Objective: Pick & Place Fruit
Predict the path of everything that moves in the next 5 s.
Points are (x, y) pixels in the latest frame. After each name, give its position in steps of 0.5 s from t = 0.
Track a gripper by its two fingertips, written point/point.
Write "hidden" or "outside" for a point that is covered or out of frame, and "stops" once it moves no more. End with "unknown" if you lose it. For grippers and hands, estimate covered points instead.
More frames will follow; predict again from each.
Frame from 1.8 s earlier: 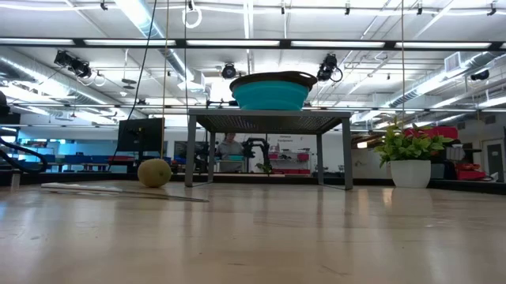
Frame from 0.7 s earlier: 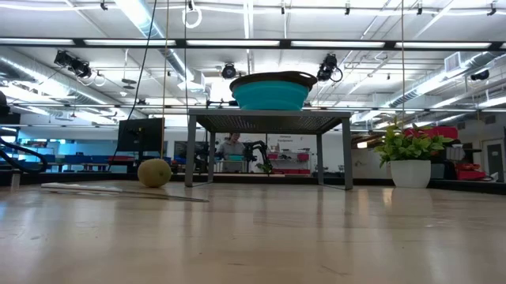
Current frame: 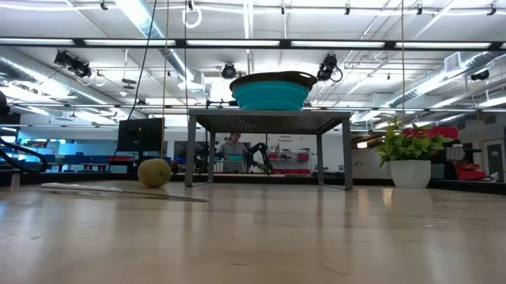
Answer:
oblong orange-yellow fruit: hidden hidden hidden hidden hidden hidden (406, 2) (336, 6) (303, 24) (293, 46) (290, 46)
robot's right gripper: outside outside outside outside outside outside outside outside/(304, 9) (299, 9)/(294, 31) (287, 51)/(292, 63) (282, 48)/(289, 60)

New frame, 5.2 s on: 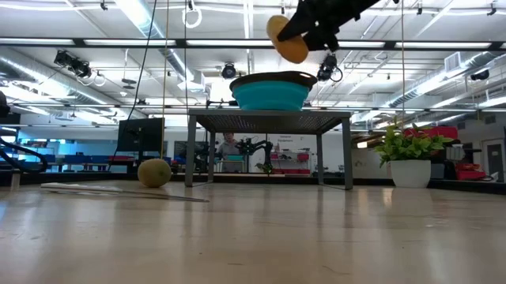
oblong orange-yellow fruit: (287, 39) (292, 40) (289, 50) (283, 60) (280, 67) (277, 67) (277, 68) hidden hidden hidden hidden
robot's right gripper: (279, 39)/(288, 51) (282, 39)/(293, 49) (279, 51)/(290, 60) (270, 61)/(281, 68) (270, 69)/(282, 76) (267, 67)/(278, 75) (266, 67)/(279, 75) (266, 67)/(279, 76) (267, 52)/(278, 64) (260, 39)/(267, 53) (259, 32)/(263, 49)

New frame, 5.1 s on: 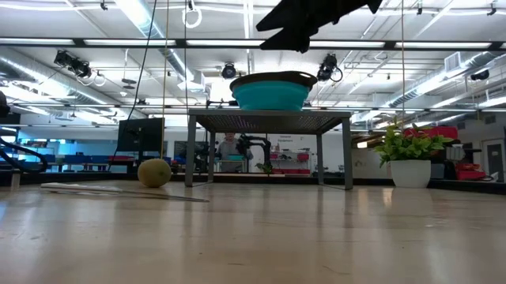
robot's right gripper: (258, 28)/(261, 46) (262, 5)/(260, 29) outside outside outside outside outside outside outside outside outside

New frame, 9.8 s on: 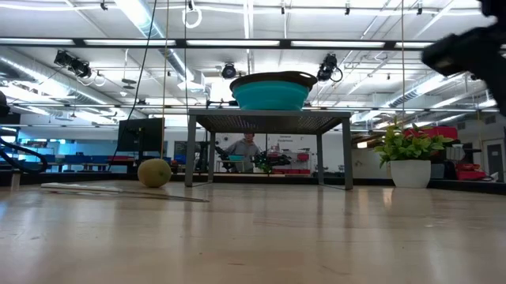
dark avocado: hidden (441, 76) (364, 66) (340, 38) (316, 11) (306, 24) (279, 43) (276, 54) (267, 59) (259, 65) (254, 68)
robot's right gripper: outside (463, 72)/(411, 91) (356, 54)/(336, 72) (316, 33)/(307, 49) (316, 1)/(311, 17) (305, 15)/(305, 29) (275, 34)/(280, 44) (271, 46)/(278, 54) (268, 36)/(275, 43) (251, 52)/(259, 60) (247, 58)/(255, 66)

